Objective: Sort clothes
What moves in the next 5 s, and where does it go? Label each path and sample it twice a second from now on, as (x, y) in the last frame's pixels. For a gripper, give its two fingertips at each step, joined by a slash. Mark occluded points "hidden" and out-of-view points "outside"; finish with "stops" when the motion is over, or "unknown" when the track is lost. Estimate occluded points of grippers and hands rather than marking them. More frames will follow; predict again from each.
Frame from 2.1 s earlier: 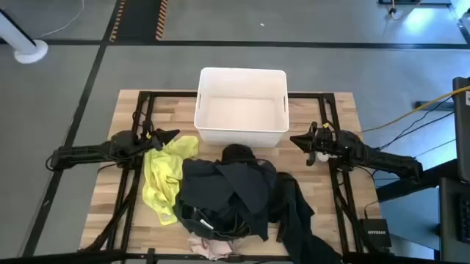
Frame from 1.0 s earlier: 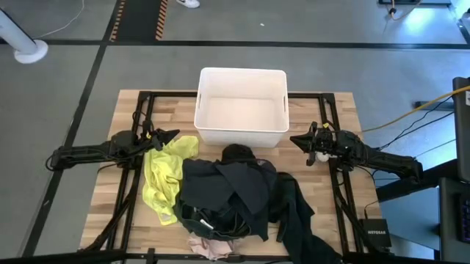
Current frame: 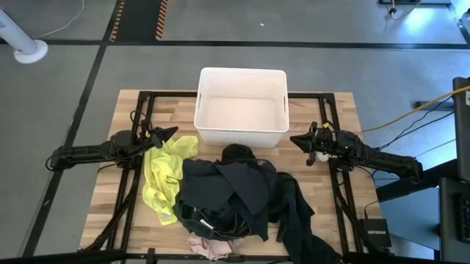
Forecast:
robot's left gripper: (178, 128)/(179, 128) (176, 124)/(176, 124) (141, 102)/(141, 103) (146, 107)/(146, 108) (171, 121)/(171, 122) stops
robot's right gripper: (290, 140)/(290, 138) (290, 140)/(290, 138) (290, 140)/(290, 138) (290, 140)/(290, 138) (290, 140)/(290, 138) (311, 131)/(310, 129) (316, 123)/(315, 121) (267, 145)/(266, 143) (228, 156)/(228, 153) (222, 178)/(222, 171) (227, 199)/(224, 184)

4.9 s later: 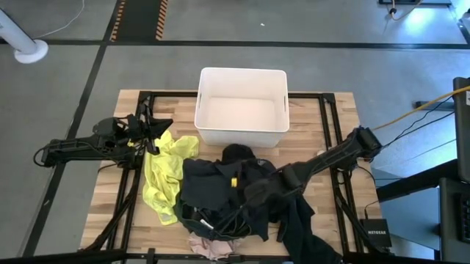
dark navy shorts: (224, 183) (224, 183) (224, 181) (221, 176) (219, 172) (221, 169) (228, 155) (233, 135) (238, 98) (244, 76) (250, 104)
robot's right gripper: (227, 198)/(225, 183) (234, 199)/(230, 185) (239, 195)/(235, 182) (230, 177)/(228, 164) (228, 170)/(228, 167) (230, 162)/(230, 162) (234, 139)/(234, 137) (242, 109)/(243, 107) (257, 66)/(258, 65) (254, 55)/(255, 54) (252, 80)/(253, 79)

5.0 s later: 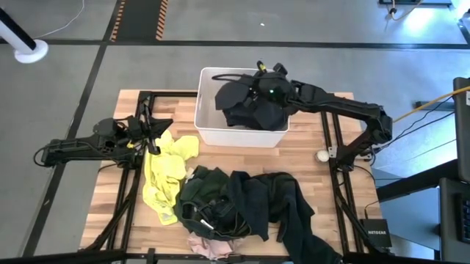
dark navy shorts: (250, 104) (248, 108) (246, 111) stops
dark denim jeans: (266, 213) (266, 213) (266, 213) (266, 213) (266, 213) (266, 213) (266, 213) (266, 211) (266, 202) (269, 195) (274, 193)
robot's right gripper: (252, 80)/(253, 79) (245, 90)/(247, 88) (242, 95)/(250, 86) (243, 165)/(244, 152) (243, 228)/(240, 213) (240, 240)/(237, 225) (237, 243)/(233, 230) (233, 230)/(232, 229) (242, 185)/(242, 184) (272, 148)/(272, 147) (277, 168)/(277, 167)

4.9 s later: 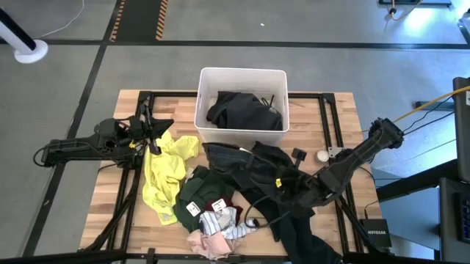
striped sock: (236, 226) (236, 226) (236, 226) (236, 226) (236, 226) (236, 226) (236, 226) (230, 211) (221, 188) hidden hidden
robot's left gripper: (174, 120)/(174, 120) (174, 120)/(174, 120) (174, 120)/(174, 121) (174, 120)/(174, 121) (174, 120)/(174, 120) (176, 123)/(176, 123) (177, 124)/(177, 124) (178, 125)/(178, 125) (178, 129)/(178, 129) (177, 132)/(177, 132) (181, 135)/(181, 136)
robot's right gripper: (273, 168)/(273, 167) (287, 174)/(289, 171) (281, 179)/(288, 169) (243, 207)/(244, 193) (241, 225)/(240, 212) (234, 238)/(233, 224) (231, 230)/(231, 225) (225, 220)/(225, 219) (222, 141)/(222, 141) (237, 96)/(237, 95) (235, 92)/(237, 91)

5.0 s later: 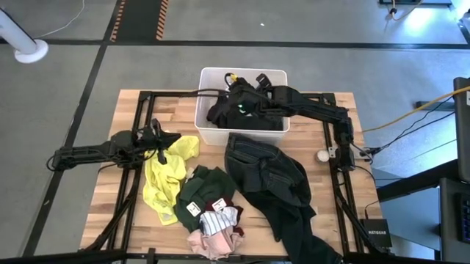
robot's right gripper: (235, 92)/(237, 91) (228, 104)/(234, 97) (218, 185)/(220, 175) (208, 229)/(206, 219) (205, 225)/(201, 216) (203, 228)/(198, 221) (202, 224)/(201, 222) (198, 215)/(198, 214) (200, 173)/(200, 173) (216, 108)/(217, 107) (232, 92)/(233, 91)

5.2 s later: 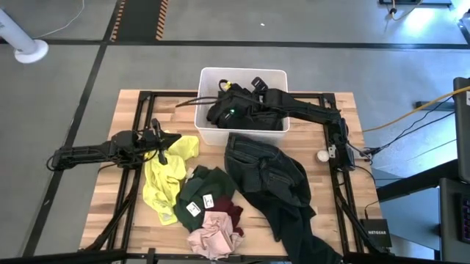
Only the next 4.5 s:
maroon garment: (227, 212) (227, 212) (227, 212) (227, 212) (227, 212) (226, 211) (223, 209) (221, 208) (214, 204) (212, 192)
robot's right gripper: (235, 97)/(236, 96) (228, 117)/(235, 107) (223, 171)/(227, 158) (225, 212)/(226, 200) (229, 210)/(229, 199) (226, 209)/(226, 199) (221, 200)/(221, 198) (218, 198)/(219, 197) (211, 195)/(211, 195) (213, 171)/(213, 171)

